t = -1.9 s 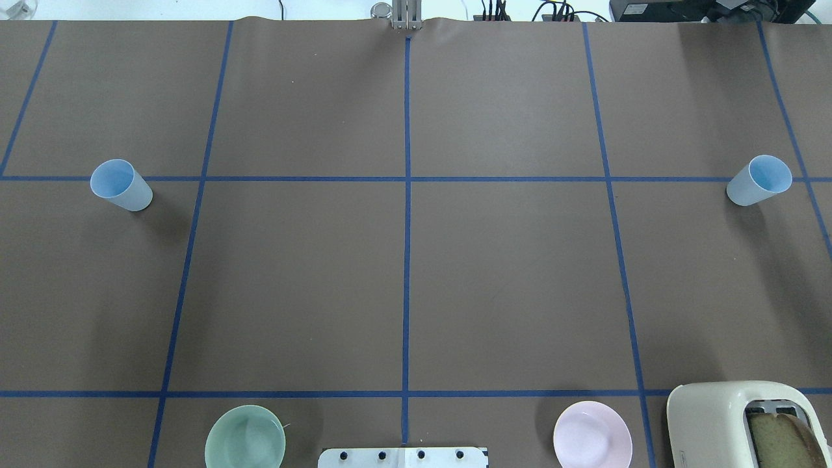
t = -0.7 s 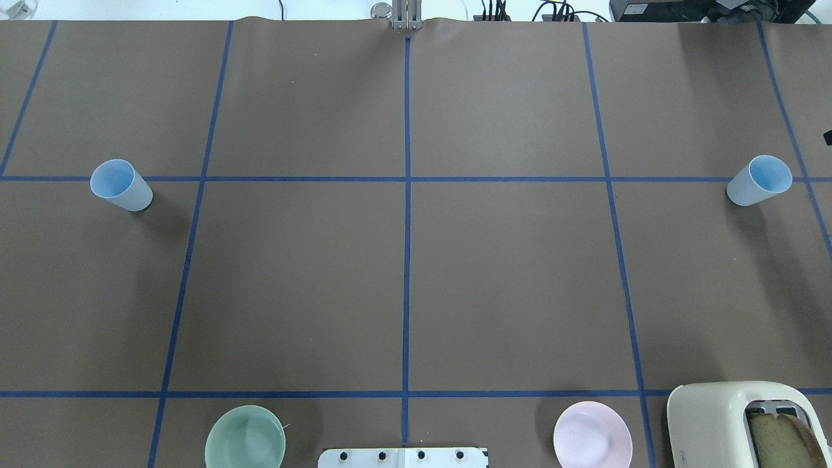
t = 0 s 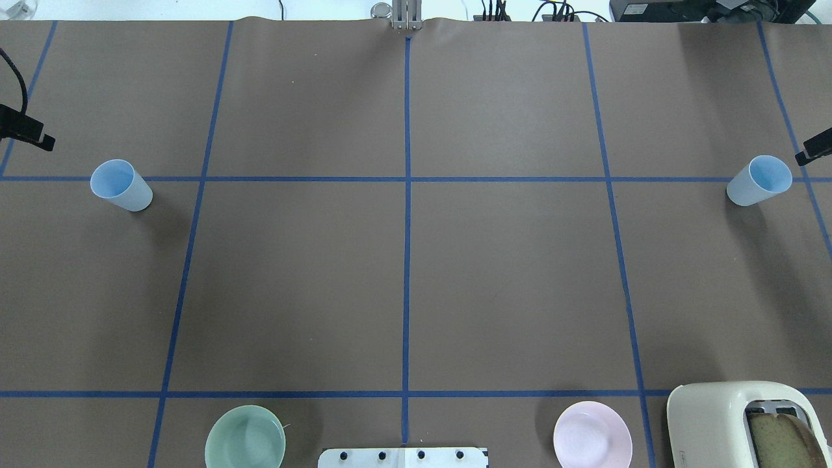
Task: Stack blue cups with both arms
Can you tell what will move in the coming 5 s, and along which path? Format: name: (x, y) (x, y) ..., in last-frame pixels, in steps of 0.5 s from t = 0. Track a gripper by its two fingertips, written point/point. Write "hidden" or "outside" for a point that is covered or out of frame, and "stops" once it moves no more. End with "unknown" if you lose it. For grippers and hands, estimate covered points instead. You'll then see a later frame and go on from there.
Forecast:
robot's left gripper: (2, 139)/(50, 144) (30, 140)/(75, 146) (51, 149)/(95, 156) (61, 152)/(105, 160) (63, 156)/(107, 164) (70, 160)/(113, 168) (73, 166)/(115, 174) (75, 168)/(114, 175) stops
robot's right gripper: (800, 160)/outside (792, 163)/outside (780, 162)/(823, 155) (779, 162)/(822, 155) (779, 163)/(823, 155) (780, 164)/(823, 156) (781, 165)/(824, 156) (785, 170)/(827, 161) (784, 170)/(827, 163) (782, 170)/(813, 165) (780, 170)/(808, 165)

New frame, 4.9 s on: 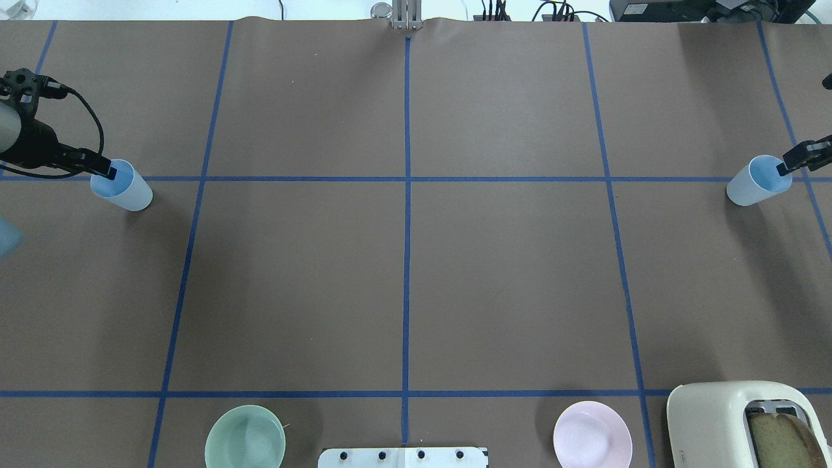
light blue cup: (121, 185) (121, 185) (121, 182) (121, 181) (127, 179) (146, 177) (230, 193) (315, 210) (397, 227) (402, 241) (404, 247)
light blue cup: (759, 179) (759, 179) (761, 179) (761, 177) (750, 165) (733, 151) (681, 141) (629, 131) (580, 121) (573, 121) (570, 121)
robot's left gripper: (79, 168)/(113, 174) (81, 168)/(113, 174) (89, 170)/(108, 174) (100, 172)/(101, 172) (105, 171)/(105, 171) (119, 165)/(120, 165) (195, 154)/(196, 154) (316, 196)/(317, 195) (374, 224)/(376, 224) (382, 240)/(383, 240) (384, 243)/(385, 243)
robot's right gripper: (781, 170)/(809, 165) (775, 171)/(803, 167) (781, 172)/(792, 170) (785, 171)/(786, 171) (776, 161)/(778, 161) (760, 147)/(762, 147) (718, 120)/(720, 120) (654, 114)/(656, 114) (606, 122)/(607, 123) (597, 122)/(599, 123) (596, 123)/(598, 124)

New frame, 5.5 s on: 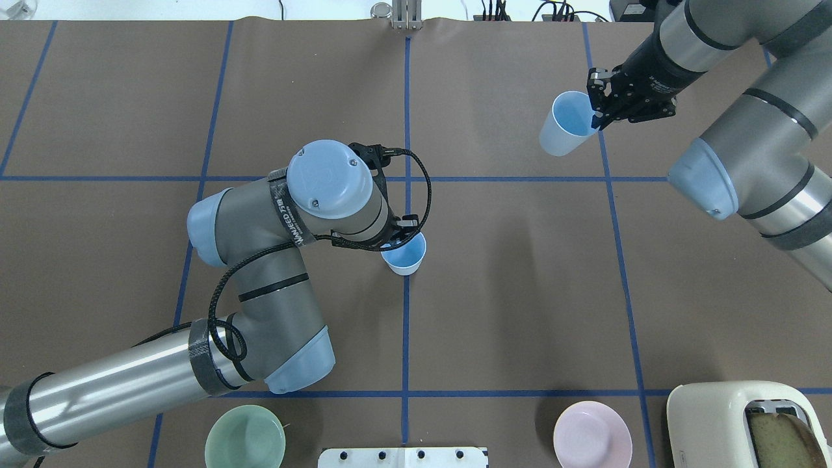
light blue cup: (568, 122) (523, 146) (465, 175) (408, 210) (404, 231) (404, 234) stops
robot's left gripper: (382, 243)/(392, 242) (347, 219)/(399, 214) (194, 136)/(249, 139) (58, 84)/(112, 94) outside/(49, 94) outside/(42, 99) outside/(42, 99) outside/(35, 111) outside/(12, 115) outside outside
robot's right gripper: (594, 124)/(596, 125) (573, 140)/(574, 141) (487, 179)/(489, 180) (431, 217)/(433, 218) (430, 237)/(432, 237) stops

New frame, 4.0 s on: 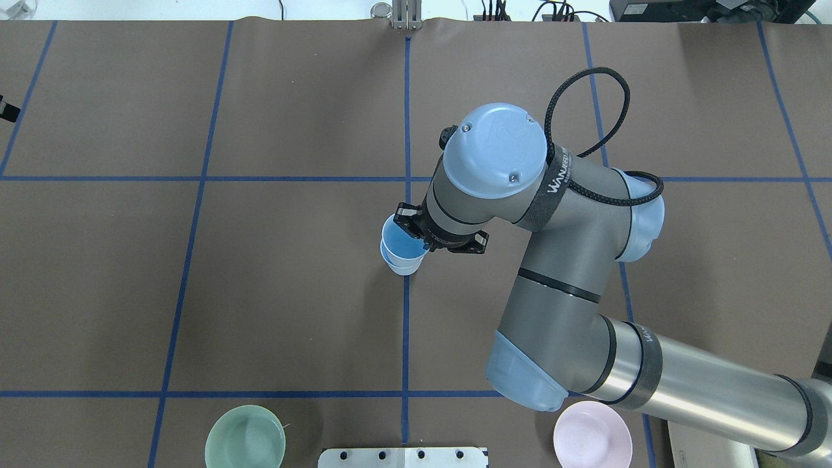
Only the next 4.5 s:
robot's left gripper: outside/(13, 115) outside outside outside outside outside outside outside outside outside
robot's right gripper: (429, 244)/(431, 245) (429, 243)/(431, 244) (428, 241)/(430, 242) (430, 240)/(432, 240) (420, 224)/(455, 236) (512, 159)/(566, 165) (680, 117)/(734, 115) (777, 106)/(828, 100) (831, 103)/outside outside

